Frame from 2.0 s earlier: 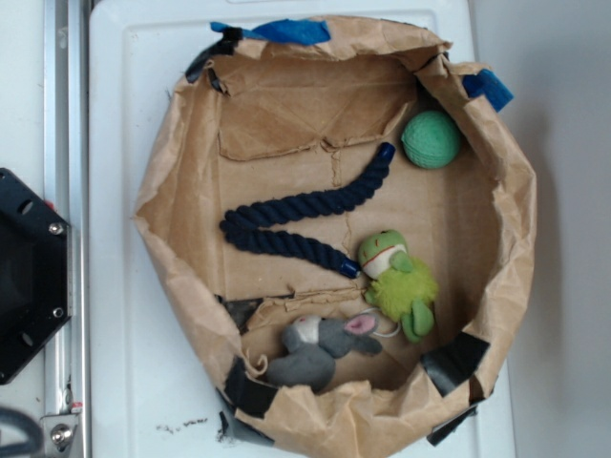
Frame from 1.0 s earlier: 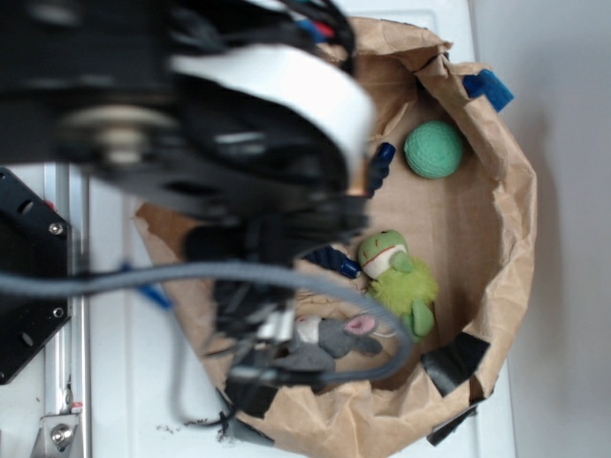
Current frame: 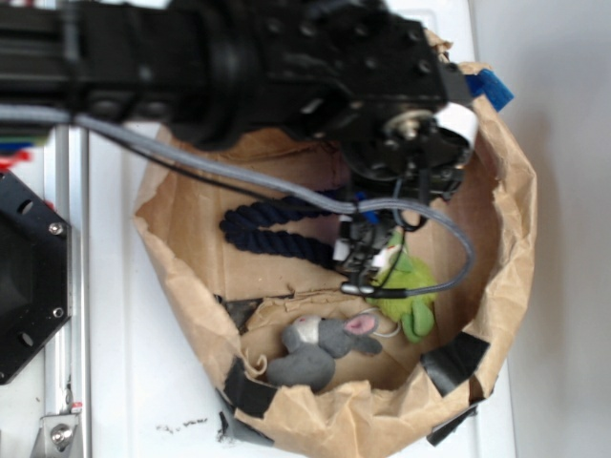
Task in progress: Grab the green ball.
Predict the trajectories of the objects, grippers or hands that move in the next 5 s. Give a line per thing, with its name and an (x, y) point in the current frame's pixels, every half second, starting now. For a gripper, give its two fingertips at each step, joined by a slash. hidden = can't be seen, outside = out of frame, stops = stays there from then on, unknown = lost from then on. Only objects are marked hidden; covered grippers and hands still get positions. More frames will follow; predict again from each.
green plush frog: (398, 283) (411, 275) (425, 269) (409, 269) stops
robot's right gripper: (384, 157)/(371, 242) (435, 155)/(423, 240) (461, 151)/(452, 236) (429, 134)/(419, 220) (395, 119)/(386, 206) (414, 85)/(419, 173) (419, 73)/(426, 160) (408, 83)/(412, 168) (408, 84)/(412, 169) (412, 89)/(414, 177) (402, 102)/(403, 189)

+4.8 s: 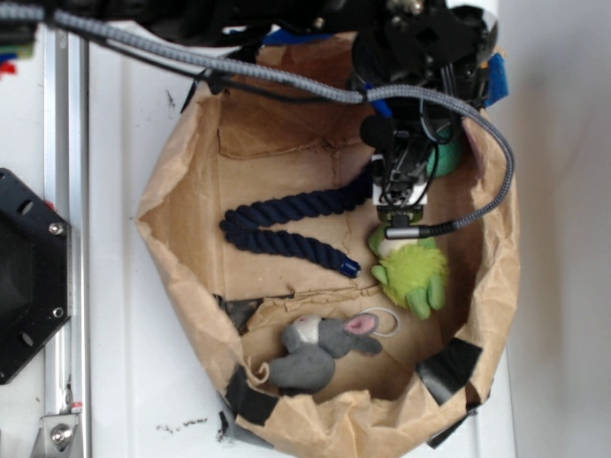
green ball: (435, 149) (435, 149) (435, 149) (435, 149) (436, 151) (437, 154) (437, 156) (436, 158) (435, 154) (435, 150) (420, 147)
green plush frog: (409, 267) (409, 267) (409, 267) (409, 265) (410, 264) (410, 264) (408, 264) (403, 264) (403, 254) (402, 244) (415, 242)
robot's right gripper: (406, 98)/(407, 186) (406, 108)/(414, 192) (432, 116)/(444, 197) (407, 121)/(414, 200) (404, 103)/(414, 181) (416, 95)/(433, 171) (427, 102)/(441, 178) (421, 113)/(426, 187) (423, 120)/(426, 175) (423, 124)/(424, 168) (417, 125)/(418, 167)

